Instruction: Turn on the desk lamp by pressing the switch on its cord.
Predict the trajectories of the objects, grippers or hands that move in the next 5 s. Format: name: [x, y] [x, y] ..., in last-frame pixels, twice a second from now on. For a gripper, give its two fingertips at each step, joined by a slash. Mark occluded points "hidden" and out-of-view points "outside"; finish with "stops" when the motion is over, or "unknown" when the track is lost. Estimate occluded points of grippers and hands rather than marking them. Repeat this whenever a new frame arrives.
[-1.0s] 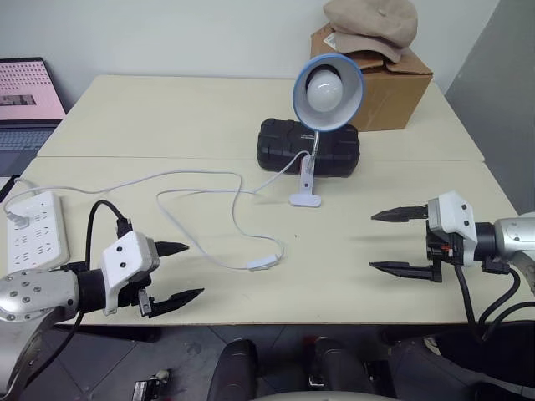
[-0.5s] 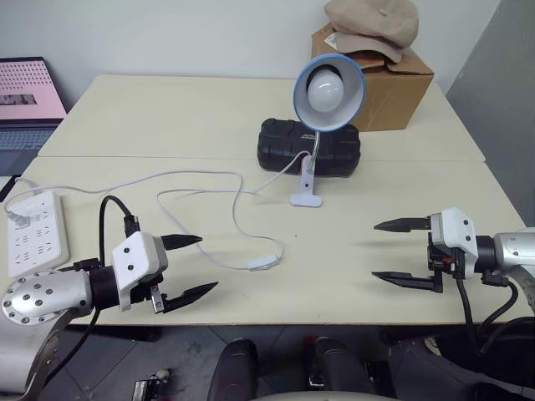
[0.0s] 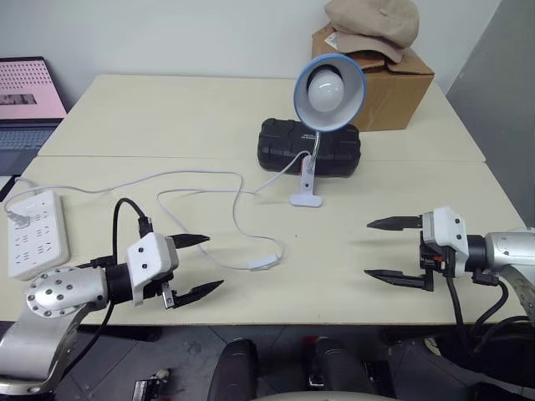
white inline cord switch: [263, 263] [263, 263] [263, 263] [264, 261] [266, 255] [268, 244] [270, 243] [271, 244] [272, 242] [271, 237] [271, 237]
left gripper: [211, 239]/[224, 280] [247, 243]/[255, 283] [256, 251]/[261, 278] [258, 260]/[261, 271] [259, 253]/[263, 263] [261, 243]/[265, 252] [263, 241]/[267, 251] [264, 242]/[267, 252] [265, 240]/[268, 250] [264, 235]/[267, 246] [250, 230]/[256, 253]
right gripper: [366, 226]/[364, 271] [359, 236]/[353, 280] [360, 236]/[352, 280] [342, 225]/[333, 270] [306, 218]/[298, 260] [278, 224]/[275, 264] [272, 230]/[271, 259] [270, 234]/[270, 251] [277, 228]/[276, 254] [321, 224]/[315, 266] [332, 221]/[322, 262]

